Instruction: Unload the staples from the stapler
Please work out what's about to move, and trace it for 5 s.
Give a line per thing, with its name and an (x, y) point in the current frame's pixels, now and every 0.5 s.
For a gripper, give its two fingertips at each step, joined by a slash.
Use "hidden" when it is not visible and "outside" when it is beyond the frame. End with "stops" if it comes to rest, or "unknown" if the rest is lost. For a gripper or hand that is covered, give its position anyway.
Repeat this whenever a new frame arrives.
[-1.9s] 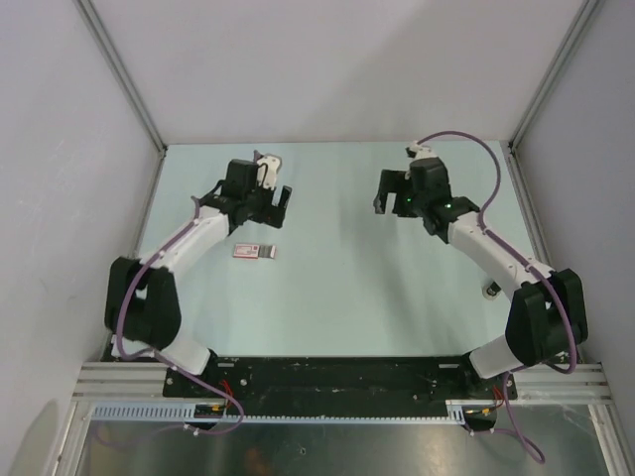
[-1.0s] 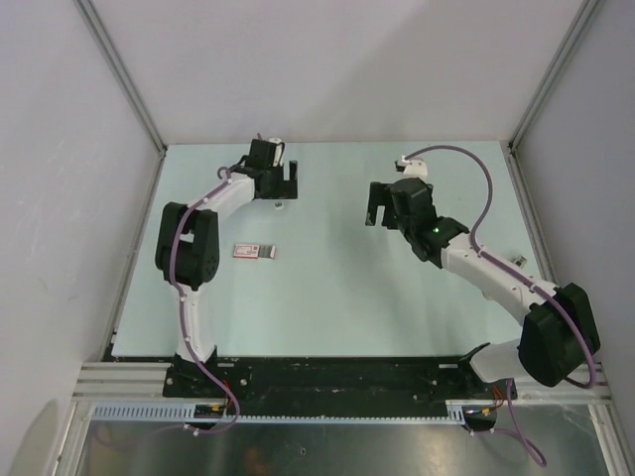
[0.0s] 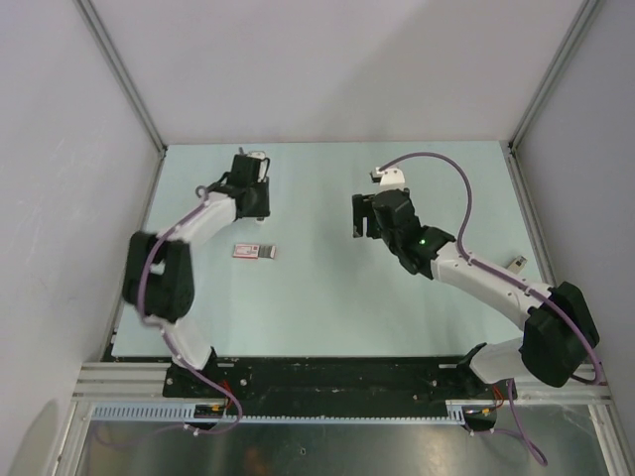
light blue stapler: (262, 203) (269, 246) (280, 262) (291, 276) (291, 276) hidden hidden hidden (291, 276) (267, 274) (234, 247)
robot's left gripper: (257, 211)/(266, 211) (255, 263)/(265, 264) (280, 283)/(288, 287) (280, 275)/(306, 287) (234, 229)/(264, 234) (210, 243)/(240, 244) (203, 246)/(234, 247) (202, 248)/(232, 248) (200, 248)/(231, 249) (187, 255)/(217, 256) (206, 260)/(228, 273)
robot's right gripper: (356, 218)/(384, 213) (343, 232)/(371, 227) (344, 239)/(374, 234) (342, 247)/(375, 244) (299, 259)/(329, 257) (264, 282)/(294, 280) (276, 279)/(304, 279) (278, 276)/(303, 277) (284, 280)/(294, 280) (260, 279)/(271, 279) (231, 257)/(240, 257)

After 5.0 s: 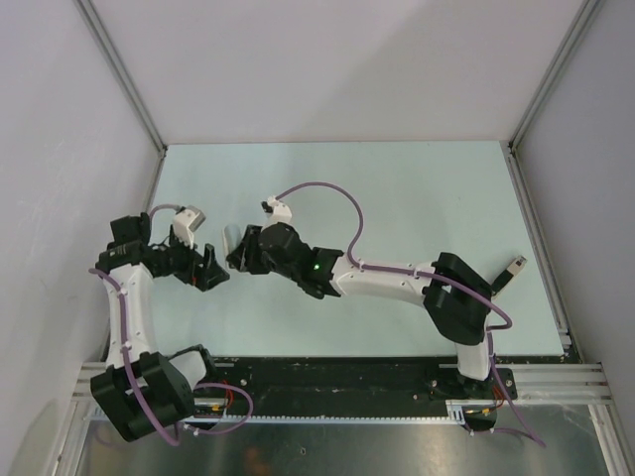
light blue stapler: (231, 244) (225, 244) (222, 247) (220, 249) (220, 254) (227, 263) (230, 264) (231, 255) (257, 238) hidden hidden
robot's left gripper: (206, 261)/(228, 275) (208, 261)/(227, 277) (216, 264)/(224, 272) (212, 268)/(213, 270) (201, 267)/(203, 269) (203, 272)/(204, 274) (203, 267)/(204, 269) (198, 250)/(213, 272) (210, 236)/(233, 262) (215, 236)/(239, 261) (216, 238)/(240, 260)
robot's right gripper: (230, 257)/(239, 257) (223, 254)/(231, 255) (220, 261)/(229, 262) (218, 267)/(226, 268) (218, 279)/(226, 278) (229, 294)/(236, 291) (229, 293)/(236, 289) (228, 280)/(236, 277) (258, 257)/(267, 255) (283, 220)/(292, 218) (302, 218)/(311, 217)

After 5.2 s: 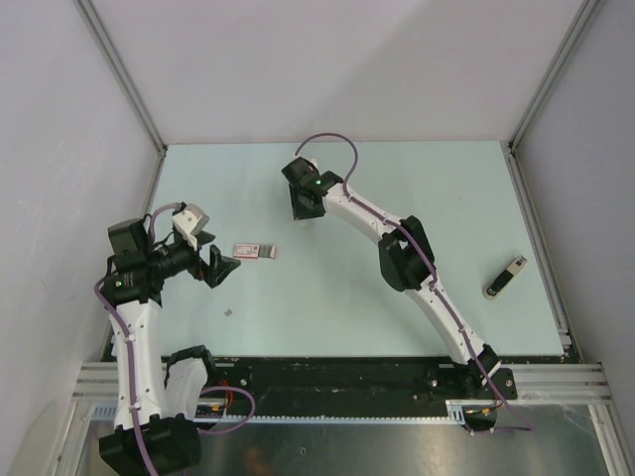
black and beige stapler: (504, 278) (504, 278) (504, 278) (504, 278) (504, 278) (504, 277) (503, 273) (457, 261) (380, 254) (341, 257) (336, 256)
robot's right gripper: (301, 218)/(312, 216) (301, 220)/(330, 215) (413, 194)/(441, 209) (479, 248)/(503, 274) (484, 268)/(506, 295) (485, 278)/(499, 294) (490, 282)/(496, 290) (445, 271)/(454, 276) (363, 269)/(372, 270) (336, 273)/(345, 273) (322, 267)/(342, 265)

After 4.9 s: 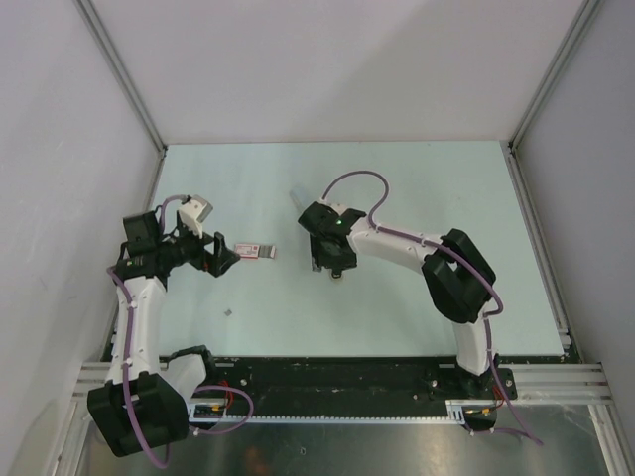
black and beige stapler: (336, 256) (330, 254) (322, 251) (315, 248) (308, 248) (305, 247) (303, 247) (308, 269) (321, 272) (331, 274) (327, 267)
robot's left gripper: (215, 240)/(239, 255) (223, 241)/(246, 258) (263, 241)/(282, 262) (288, 258)/(302, 277) (299, 271)/(311, 283) (303, 266)/(310, 273) (302, 273)/(302, 273) (300, 258)/(305, 264) (287, 249)/(294, 255) (283, 244)/(290, 251) (282, 251)/(289, 258)
robot's right gripper: (322, 269)/(343, 267) (331, 262)/(340, 261) (321, 256)/(330, 256) (317, 246)/(326, 247) (310, 245)/(319, 247) (308, 246)/(317, 249) (306, 244)/(315, 246) (306, 267)/(315, 269) (331, 272)/(340, 273) (330, 278)/(339, 279) (330, 279)/(344, 279)

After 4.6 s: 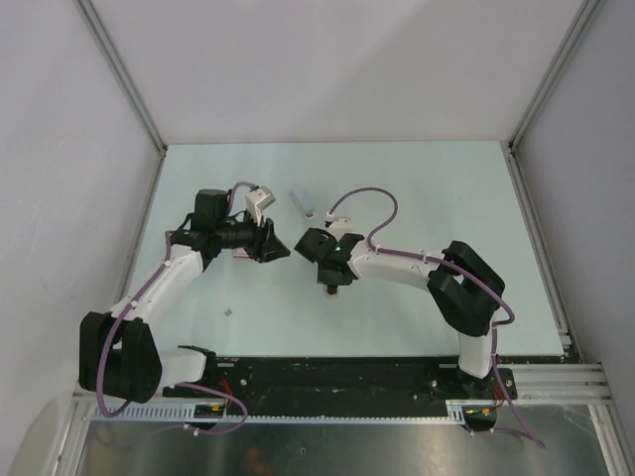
black and beige stapler: (331, 274) (325, 266) (319, 258) (312, 250) (309, 249) (306, 244) (305, 242) (309, 238) (314, 233) (326, 237) (329, 244)
robot's left gripper: (283, 245)/(290, 252) (282, 252)/(289, 259) (285, 256)/(292, 264) (294, 270)/(303, 282) (297, 266)/(305, 278) (300, 270)/(303, 277) (298, 270)/(299, 271) (291, 264)/(291, 265) (292, 249)/(293, 250) (293, 242)/(293, 243) (291, 238)/(292, 240)
robot's right gripper: (329, 278)/(339, 278) (331, 278)/(341, 278) (325, 273)/(334, 274) (305, 244)/(314, 246) (306, 254)/(315, 257) (301, 253)/(309, 256) (297, 257)/(305, 260) (294, 260)/(302, 262) (306, 262)/(314, 262) (321, 271)/(329, 270) (332, 281)/(340, 278)

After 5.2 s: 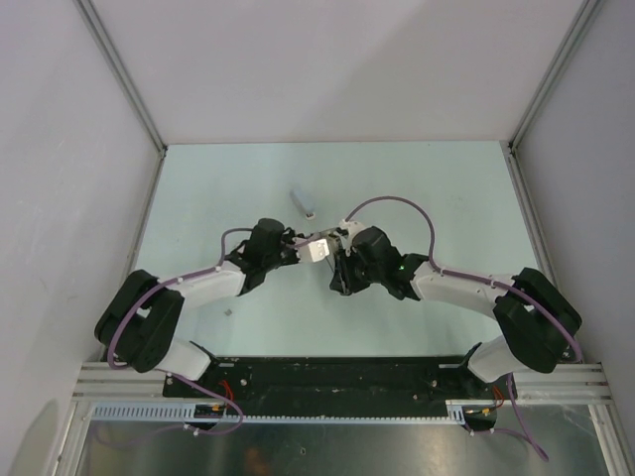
black and beige stapler: (329, 246) (331, 247) (342, 232) (354, 223) stops
robot's left gripper: (290, 240)/(290, 242) (287, 236)/(287, 238) (303, 249)/(305, 255) (307, 247)/(311, 257) (268, 222)/(280, 235) (245, 223)/(266, 239) (220, 222)/(246, 234) (205, 225)/(232, 230) (200, 227)/(228, 231) stops
robot's right gripper: (333, 284)/(340, 281) (335, 289)/(343, 286) (332, 264)/(340, 262) (350, 230)/(359, 231) (355, 239)/(364, 239) (335, 229)/(361, 224) (283, 236)/(303, 217) (260, 256)/(272, 230) (256, 270)/(264, 244) (257, 265)/(263, 244) (258, 259)/(261, 248)

